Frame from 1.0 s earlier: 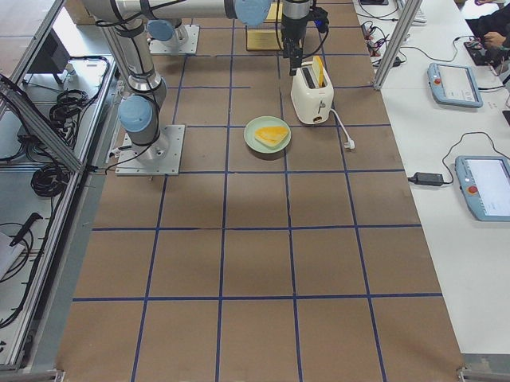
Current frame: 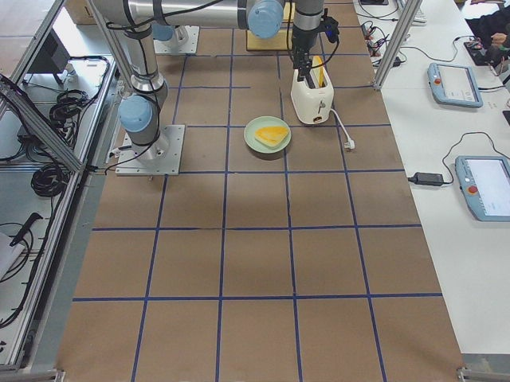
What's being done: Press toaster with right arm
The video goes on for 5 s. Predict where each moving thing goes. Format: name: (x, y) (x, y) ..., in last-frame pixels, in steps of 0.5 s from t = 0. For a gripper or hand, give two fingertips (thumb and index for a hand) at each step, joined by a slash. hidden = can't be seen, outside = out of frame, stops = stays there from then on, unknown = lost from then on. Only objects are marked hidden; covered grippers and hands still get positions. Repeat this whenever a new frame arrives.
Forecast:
robot gripper: (300, 80)/(303, 80) (314, 88)/(317, 88) (319, 96)/(322, 96) (321, 101)/(324, 101) (320, 103)/(324, 103) (320, 105)/(324, 105) (320, 107)/(324, 107) stops

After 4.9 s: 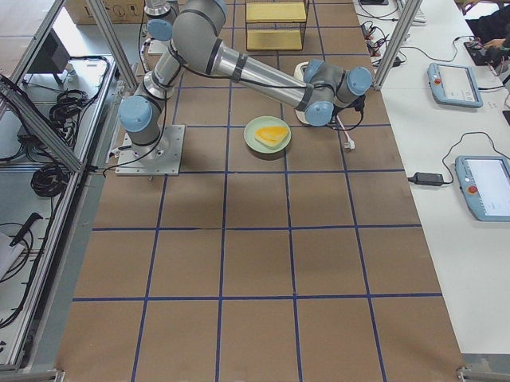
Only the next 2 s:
robot gripper: (320, 111)/(324, 111) (309, 98)/(312, 98) (298, 85)/(301, 85) (286, 71)/(289, 71) (278, 73)/(281, 73)
human hand: (490, 41)/(486, 45) (490, 41)/(486, 45) (490, 41)/(485, 45) (489, 41)/(485, 45) (477, 18)/(475, 14)

